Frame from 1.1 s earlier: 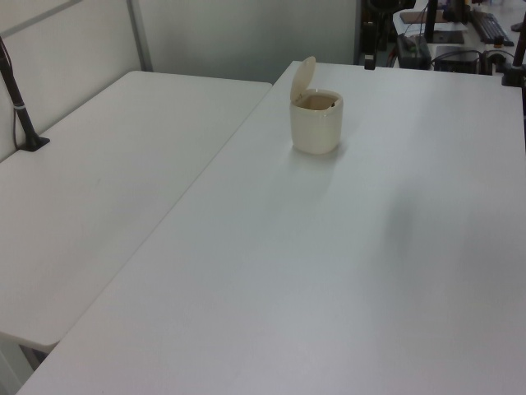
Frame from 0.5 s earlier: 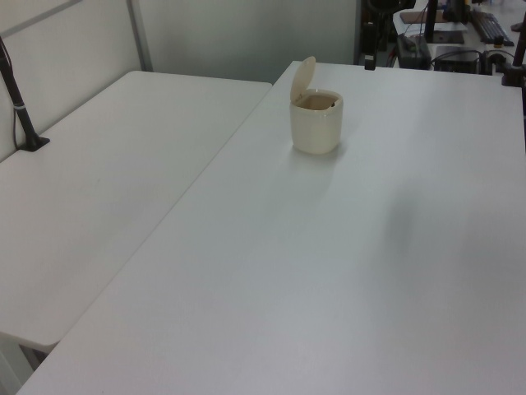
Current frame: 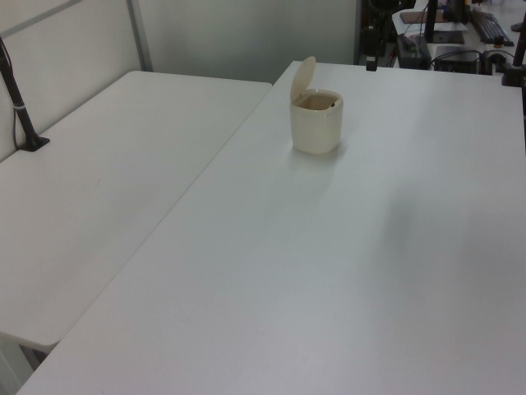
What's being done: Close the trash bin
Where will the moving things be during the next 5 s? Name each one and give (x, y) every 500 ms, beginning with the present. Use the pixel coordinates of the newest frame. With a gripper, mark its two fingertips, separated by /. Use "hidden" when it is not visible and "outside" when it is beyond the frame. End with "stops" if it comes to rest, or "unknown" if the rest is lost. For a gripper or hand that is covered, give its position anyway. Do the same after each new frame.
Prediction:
cream trash bin lid: (302, 79) (302, 79) (302, 79) (302, 79) (302, 79) (303, 79) (304, 79) (307, 83) (314, 93) (316, 100) (316, 100)
gripper: (379, 55)/(371, 69) (375, 65)/(375, 65) (369, 62)/(368, 62) (332, 47)/(332, 47) (305, 31)/(305, 32) (301, 43)/(301, 43) (303, 51)/(303, 51) (310, 66)/(310, 67) (324, 85)/(324, 85) (326, 99)/(326, 99) (326, 100)/(326, 100)

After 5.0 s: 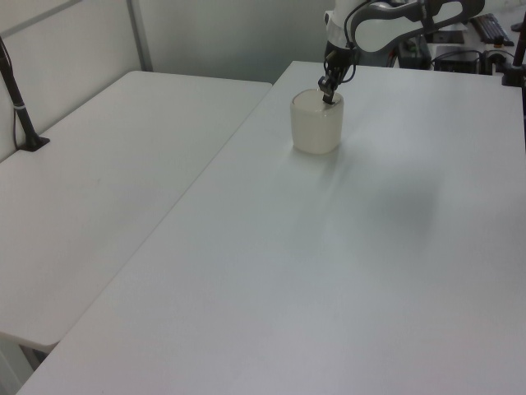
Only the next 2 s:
gripper: (326, 100)/(326, 100) (324, 97)/(324, 98) (337, 83)/(337, 84) (366, 69)/(365, 70) (374, 58)/(364, 73)

